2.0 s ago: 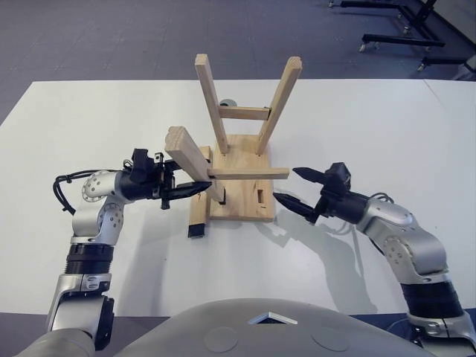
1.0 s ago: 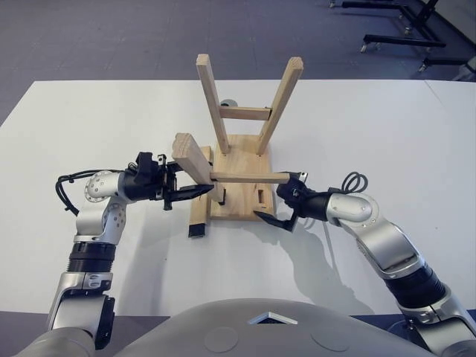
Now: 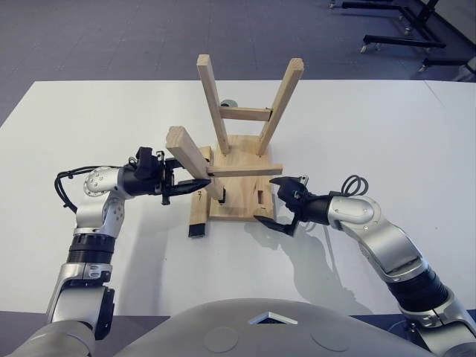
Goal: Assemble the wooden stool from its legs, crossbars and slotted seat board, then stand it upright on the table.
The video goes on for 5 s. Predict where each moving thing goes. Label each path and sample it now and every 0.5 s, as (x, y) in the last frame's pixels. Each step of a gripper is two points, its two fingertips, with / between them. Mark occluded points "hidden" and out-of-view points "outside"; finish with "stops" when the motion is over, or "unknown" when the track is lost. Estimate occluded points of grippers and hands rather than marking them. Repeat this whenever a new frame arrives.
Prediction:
wooden leg with crossbar: (207, 164) (213, 175) (220, 180) (226, 186) (233, 191) stops
slotted wooden leg with black tip: (200, 191) (200, 191) (200, 191) (200, 191) (199, 191) (199, 191) (185, 186) (170, 181) (168, 180) (160, 176) (141, 120)
left gripper: (199, 161)/(211, 181) (205, 170)/(216, 190) (206, 170)/(216, 195) (207, 170)/(216, 199) (208, 170)/(216, 203) (196, 181)/(213, 213) (173, 186)/(192, 206) (153, 189)/(170, 198) (154, 187)/(166, 197) (147, 184)/(162, 191) (127, 140)/(146, 146)
right gripper: (269, 181)/(253, 216) (270, 182)/(254, 217) (283, 178)/(265, 209) (296, 174)/(276, 201) (309, 170)/(287, 193) (311, 181)/(287, 201) (312, 186)/(288, 204) (313, 189)/(288, 205) (313, 187)/(287, 203) (321, 175)/(294, 189) (377, 112)/(343, 124)

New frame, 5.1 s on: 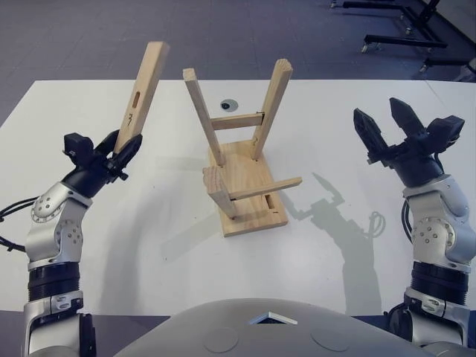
wooden leg with crossbar: (233, 191) (233, 191) (233, 191) (233, 191) (233, 191) (233, 191) (233, 191) (233, 191) (214, 193) (206, 193) (195, 190)
slotted wooden leg with black tip: (136, 106) (216, 41) (245, 55) (275, 70) (283, 70) (285, 67) (316, 60) (362, 138) (329, 185) (324, 182) (308, 189)
left gripper: (123, 129)/(142, 135) (190, 80)/(208, 99) (203, 98)/(218, 118) (216, 115)/(229, 137) (220, 117)/(231, 140) (221, 115)/(231, 139) (219, 105)/(225, 134) (163, 147)/(181, 164) (181, 177)/(202, 196) (150, 134)/(176, 144) (150, 60)/(176, 70)
right gripper: (390, 97)/(356, 109) (402, 0)/(362, 0) (330, 25)/(317, 35) (258, 50)/(272, 70) (250, 55)/(266, 72) (259, 55)/(269, 66) (294, 41)/(300, 51) (343, 129)/(335, 146) (309, 175)/(306, 193) (303, 171)/(299, 192) (288, 175)/(284, 196)

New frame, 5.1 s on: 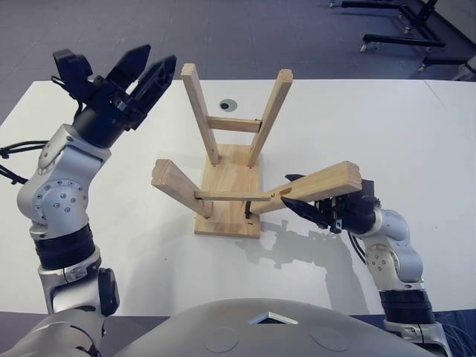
wooden stool seat with two legs and crossbar: (233, 159) (234, 159) (231, 160) (231, 160) (232, 160) (231, 161) (223, 158) (208, 160) (205, 160) (203, 160) (197, 162)
wooden leg with crossbar: (193, 190) (197, 190) (188, 190) (188, 190) (189, 190) (189, 191) (184, 189) (166, 193) (162, 194) (160, 194) (154, 196)
slotted wooden leg with black tip: (305, 190) (308, 193) (305, 181) (295, 193) (295, 193) (291, 195) (283, 188) (269, 189) (265, 189) (263, 188) (255, 188)
left gripper: (150, 45)/(176, 55) (181, 91)/(205, 120) (181, 94)/(207, 124) (181, 97)/(205, 126) (181, 99)/(205, 127) (181, 99)/(206, 127) (172, 95)/(200, 123) (158, 116)/(181, 132) (145, 143)/(168, 153) (161, 165)/(182, 176) (169, 171)/(190, 182)
right gripper: (285, 176)/(280, 197) (287, 181)/(283, 202) (280, 170)/(278, 195) (271, 181)/(269, 205) (273, 181)/(271, 206) (268, 184)/(266, 208) (262, 178)/(260, 202) (247, 180)/(247, 203) (243, 179)/(243, 203) (241, 179)/(241, 203) (234, 180)/(235, 204)

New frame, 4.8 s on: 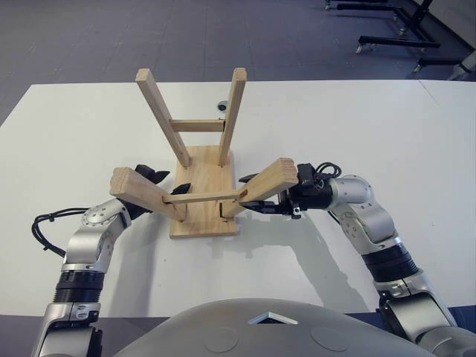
wooden stool seat with two legs and crossbar: (200, 161) (191, 163) (186, 163) (183, 162) (179, 161) (179, 159) (181, 159) (184, 158) (199, 156) (211, 156) (213, 157)
wooden leg with crossbar: (158, 195) (148, 198) (142, 197) (138, 196) (133, 195) (132, 193) (133, 191) (134, 188) (151, 185) (163, 181) (164, 181)
slotted wooden leg with black tip: (260, 188) (248, 188) (242, 187) (233, 184) (225, 182) (223, 181) (225, 182) (226, 183) (242, 184) (253, 187) (253, 187)
left gripper: (170, 172)/(191, 183) (167, 170)/(188, 181) (164, 170)/(186, 181) (162, 169)/(184, 180) (158, 168)/(180, 179) (159, 166)/(181, 178) (163, 165)/(185, 177) (167, 163)/(190, 176) (179, 155)/(202, 165) (187, 141)/(216, 148) (134, 170)/(159, 190)
right gripper: (238, 180)/(239, 204) (227, 181)/(228, 205) (220, 180)/(222, 204) (213, 177)/(215, 201) (205, 176)/(208, 199) (205, 176)/(207, 202) (210, 176)/(210, 209) (215, 176)/(212, 215) (303, 136)/(281, 154) (360, 52)/(332, 57) (388, 70)/(364, 68)

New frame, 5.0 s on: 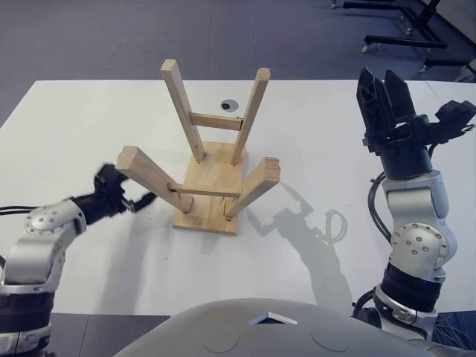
wooden stool seat with two legs and crossbar: (213, 157) (232, 155) (252, 153) (253, 153) (255, 152) (255, 152) (254, 152) stops
wooden leg with crossbar: (164, 181) (196, 182) (228, 183) (234, 183) (239, 182) (241, 182) (240, 182) (237, 180) (237, 179) (237, 179) (234, 183)
slotted wooden leg with black tip: (253, 187) (284, 183) (315, 180) (319, 177) (324, 174) (325, 173) (324, 173) (319, 172) stops
left gripper: (134, 170)/(159, 190) (165, 167)/(188, 187) (196, 165)/(216, 184) (195, 160)/(216, 176) (194, 155)/(216, 168) (188, 151)/(213, 159) (182, 150)/(207, 157) (179, 149)/(206, 157) (164, 149)/(197, 163) (169, 149)/(189, 157) (212, 144)/(218, 146)
right gripper: (388, 70)/(364, 68) (412, 35)/(385, 36) (435, 0)/(405, 4) (367, 48)/(346, 74) (299, 96)/(286, 144) (277, 98)/(259, 154) (286, 110)/(264, 155) (324, 70)/(281, 124) (370, 141)/(341, 154) (369, 154)/(359, 156) (326, 148)/(321, 151)

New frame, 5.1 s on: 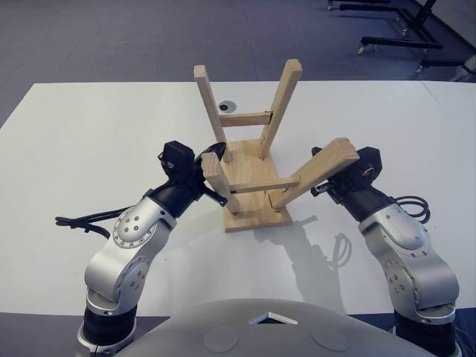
wooden stool seat with two legs and crossbar: (250, 153) (252, 149) (250, 151) (251, 141) (248, 148) (245, 136) (247, 137) (248, 138) (238, 141) (239, 141) (235, 150)
wooden leg with crossbar: (233, 184) (232, 179) (231, 178) (239, 170) (238, 176) (222, 153) (229, 158) (230, 161) (181, 144) (179, 142) (163, 135)
slotted wooden leg with black tip: (315, 173) (315, 165) (310, 172) (313, 154) (312, 162) (297, 150) (302, 152) (303, 155) (238, 176) (234, 172) (188, 181)
left gripper: (222, 143)/(226, 144) (221, 144)/(225, 145) (184, 147)/(188, 148) (228, 134)/(231, 135) (167, 153)/(171, 154) (191, 130)/(194, 131) (184, 143)/(187, 144) (179, 158)/(182, 158) (146, 179)/(149, 181) (148, 175)/(151, 176) (150, 173)/(152, 174)
right gripper: (315, 147)/(312, 150) (308, 147)/(305, 150) (356, 156)/(353, 158) (320, 136)/(317, 139) (347, 155)/(344, 158) (306, 144)/(303, 147) (305, 161)/(303, 163) (283, 168)/(280, 170) (257, 170)/(255, 173) (232, 164)/(231, 167) (183, 157)/(182, 161)

